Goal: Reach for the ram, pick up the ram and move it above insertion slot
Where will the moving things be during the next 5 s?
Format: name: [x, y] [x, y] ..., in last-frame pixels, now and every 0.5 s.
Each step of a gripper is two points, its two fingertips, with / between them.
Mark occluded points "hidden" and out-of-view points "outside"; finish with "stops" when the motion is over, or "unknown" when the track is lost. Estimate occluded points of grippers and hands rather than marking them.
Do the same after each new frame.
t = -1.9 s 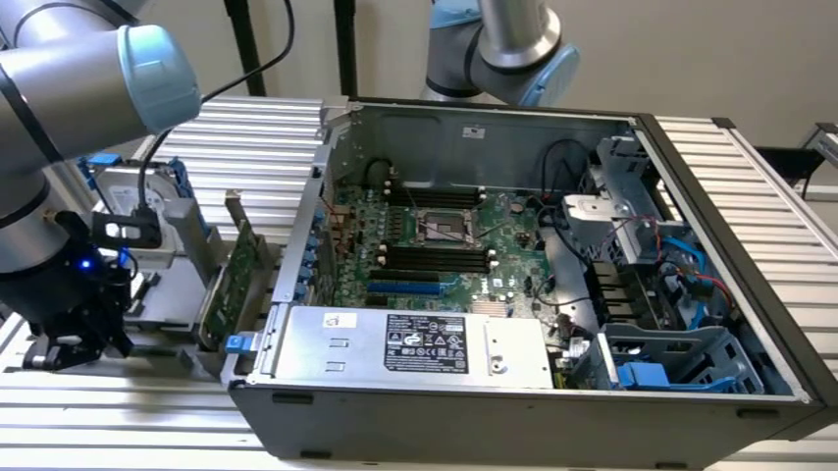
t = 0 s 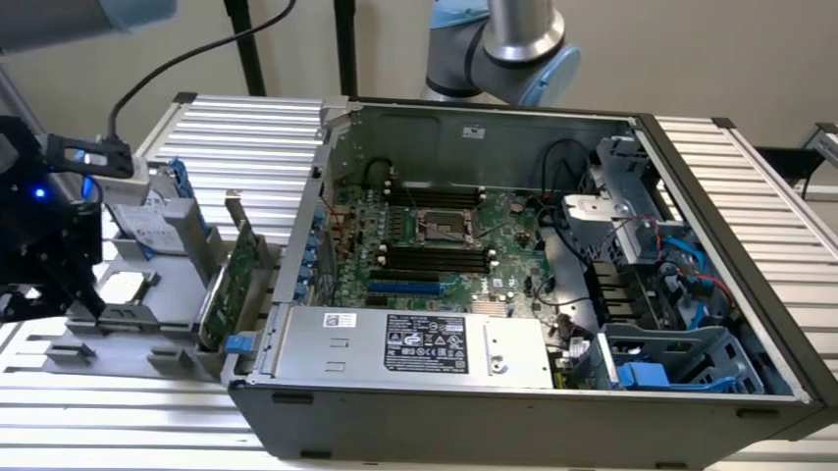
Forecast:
green RAM stick: [82, 311] [75, 296] [69, 280] [72, 264] [81, 246] [102, 227] [121, 212] [142, 201] [171, 196] [202, 194] [234, 192]
gripper: [100, 319]/[99, 322] [98, 303]/[96, 307] [98, 287]/[96, 290] [104, 269]/[102, 273] [122, 250]/[121, 254] [142, 230]/[140, 234] [165, 211]/[164, 215] [193, 199]/[191, 203] [224, 194]/[223, 198] [257, 193]/[256, 196] [290, 192]/[289, 196]

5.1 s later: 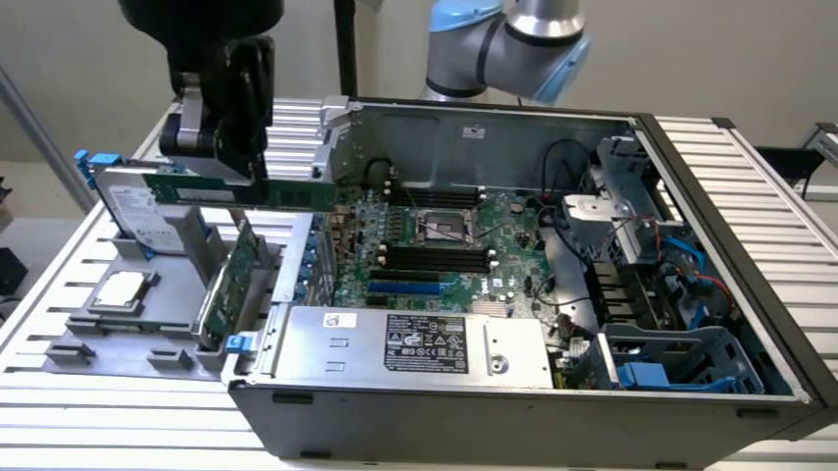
green RAM stick: [241, 192] [272, 190] [296, 183] [316, 174] [332, 165] [349, 155] [365, 146] [382, 139] [398, 139] [415, 140] [432, 141]
gripper: [297, 192]/[296, 196] [329, 190]/[328, 194] [352, 184]/[351, 187] [367, 173]/[367, 176] [380, 162]/[380, 165] [392, 152]/[392, 155] [405, 143]/[405, 146] [421, 139]/[421, 141] [439, 138]/[439, 140] [455, 140]/[456, 142] [468, 142]/[469, 145]

